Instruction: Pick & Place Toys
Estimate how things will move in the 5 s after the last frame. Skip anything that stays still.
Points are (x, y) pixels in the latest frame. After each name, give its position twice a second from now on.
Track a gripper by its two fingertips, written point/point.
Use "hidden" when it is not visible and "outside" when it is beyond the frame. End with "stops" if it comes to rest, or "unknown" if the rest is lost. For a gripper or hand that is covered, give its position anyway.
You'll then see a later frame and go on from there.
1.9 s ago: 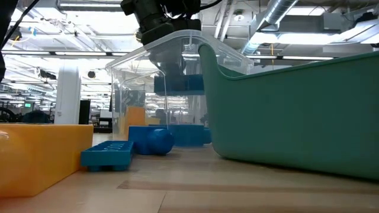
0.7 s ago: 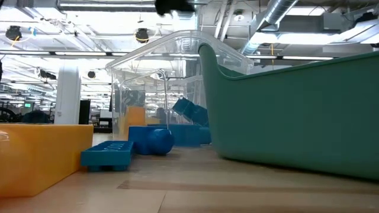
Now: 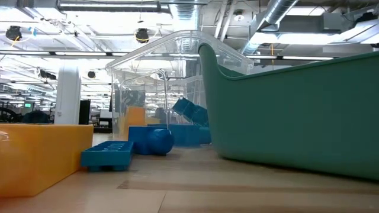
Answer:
large orange toy block: (39, 157) (39, 157) (39, 157) (39, 157) (39, 157) (29, 154) (12, 150) (4, 147) (7, 149) (10, 149) (11, 150)
robot's left gripper: outside outside (125, 19)/outside (92, 107)/outside (85, 101)/outside (64, 128)/outside outside (0, 90)/outside outside (19, 111)/outside (31, 129)/outside

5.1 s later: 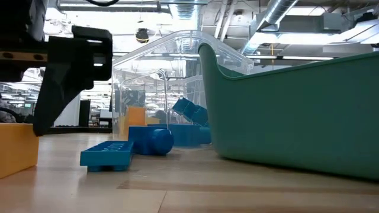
large orange toy block: (11, 150) (3, 145) hidden (49, 72) (113, 41) (176, 10) (173, 30) (170, 49) (167, 65) (167, 65) (156, 120)
robot's left gripper: (32, 132)/outside outside outside (59, 91)/outside (117, 38)/(79, 11) (163, 29)/(165, 11) (169, 43)/(181, 25) (160, 68)/(176, 52) (151, 76)/(168, 62) (151, 76)/(169, 62) (150, 78)/(171, 60)

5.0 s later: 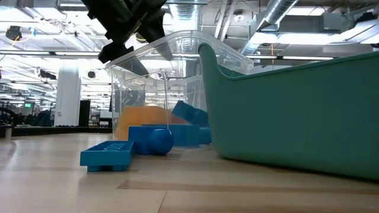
pink playing card box: hidden hidden hidden hidden hidden hidden hidden hidden hidden (243, 60) (234, 43)
robot's left gripper: (150, 78)/(171, 60) (163, 68)/(183, 46) outside outside outside outside outside outside outside outside (164, 2)/outside
robot's right gripper: outside outside outside/(307, 6) (275, 7)/(282, 19) (241, 48)/(248, 56) (238, 92)/(244, 100) (242, 122)/(248, 126) (244, 126)/(248, 128) (246, 126)/(247, 127) (246, 88)/(248, 90) (233, 29)/(232, 32)

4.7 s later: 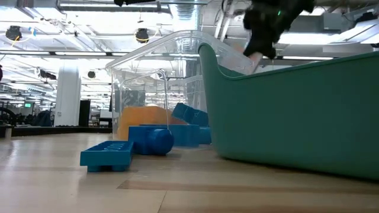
pink playing card box: (243, 60) (228, 31) (220, 17) (218, 16) (218, 16) (204, 19) (179, 33) (169, 52) (160, 71) (152, 88) (147, 100)
robot's left gripper: outside outside (201, 11)/outside (207, 18)/outside (208, 10)/(209, 5) (204, 12)/(205, 7) (158, 31)/(159, 29) (159, 41)/(160, 41) (161, 56)/(161, 56) (154, 79)/(153, 78) (148, 94)/(148, 94)
robot's right gripper: (242, 63)/(243, 65) (226, 18)/(226, 22) (223, 21)/(222, 25) (221, 19)/(221, 24) (221, 18)/(220, 22) (219, 15)/(219, 31) (219, 22)/(221, 39) (220, 20)/(221, 36) outside/(227, 15) outside/(230, 4) outside/(233, 7)

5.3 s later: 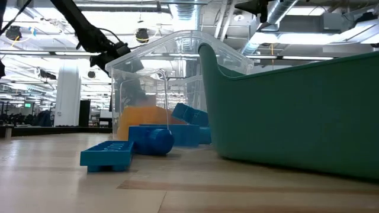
pink playing card box: (145, 107) (142, 114) (142, 114) hidden hidden hidden hidden hidden hidden hidden hidden
robot's left gripper: (148, 98)/(148, 98) (147, 106)/(147, 107) (147, 105)/(147, 105) (147, 109)/(146, 109) (148, 110)/(147, 111) (146, 112)/(146, 112) (148, 108)/(147, 109) (150, 94)/(149, 95) (152, 80)/(152, 81) (160, 61)/(161, 61) (158, 50)/(161, 48)
robot's right gripper: outside/(233, 8) outside/(234, 10) outside/(234, 14) (230, 1)/(234, 15) (230, 3)/(234, 16) (229, 2)/(233, 15) (229, 2)/(233, 15) (230, 2)/(233, 16) (229, 2)/(233, 15) (232, 17)/(237, 30) (225, 66)/(236, 77)

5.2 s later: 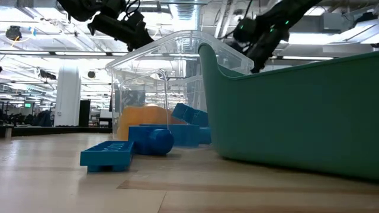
robot's left gripper: (158, 50)/(161, 48) (159, 50)/(162, 47) (159, 50)/(162, 47) (159, 50)/(162, 47) (159, 50)/(162, 47) (160, 50)/(163, 46) (163, 49)/(165, 45) (163, 49)/(166, 44) (163, 49)/(166, 44) (162, 50)/(165, 45) (169, 44)/(174, 37)
robot's right gripper: (224, 88)/(236, 99) (216, 107)/(228, 118) (212, 121)/(225, 133) (217, 127)/(230, 136) (218, 115)/(228, 123) (223, 113)/(236, 121) (220, 114)/(233, 119) (222, 139)/(233, 140) (225, 147)/(235, 145) (229, 132)/(239, 131) (215, 86)/(227, 88)

